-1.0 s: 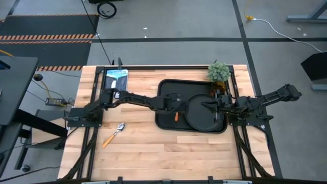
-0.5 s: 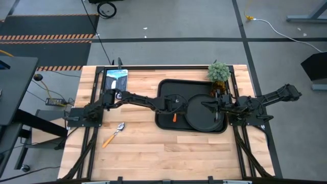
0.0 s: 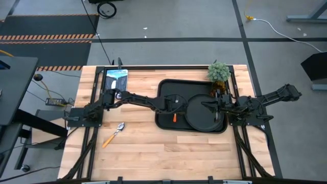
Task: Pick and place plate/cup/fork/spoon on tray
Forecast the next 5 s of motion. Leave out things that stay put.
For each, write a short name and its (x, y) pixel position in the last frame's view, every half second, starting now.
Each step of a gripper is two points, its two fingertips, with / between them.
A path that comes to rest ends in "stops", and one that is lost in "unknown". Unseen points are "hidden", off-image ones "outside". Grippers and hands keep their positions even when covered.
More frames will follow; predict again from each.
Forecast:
spoon with light orange handle: (113, 135) (113, 135) (113, 135) (113, 135) (113, 135) (114, 135) (117, 137) (125, 136) hidden (170, 103) (169, 106)
left gripper: (179, 111)/(172, 111) (167, 124)/(160, 126) (154, 137)/(148, 141) (128, 139)/(121, 138) (117, 138)/(110, 135) (114, 138)/(110, 136) (117, 140)/(114, 139) (125, 139)/(123, 138) (145, 121)/(142, 121) (167, 107)/(165, 107) (170, 108)/(168, 108)

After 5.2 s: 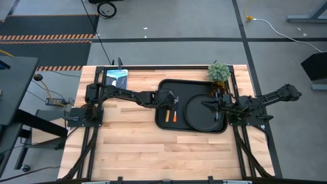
left gripper: (170, 109)/(167, 109) (169, 109)/(166, 109) (170, 110)/(165, 109) (172, 107)/(163, 106) (174, 111)/(168, 113) (162, 108)/(159, 112) (147, 115)/(147, 119) (132, 119)/(131, 121) (123, 118)/(123, 119) (120, 121)/(120, 122) (120, 122)/(120, 123)

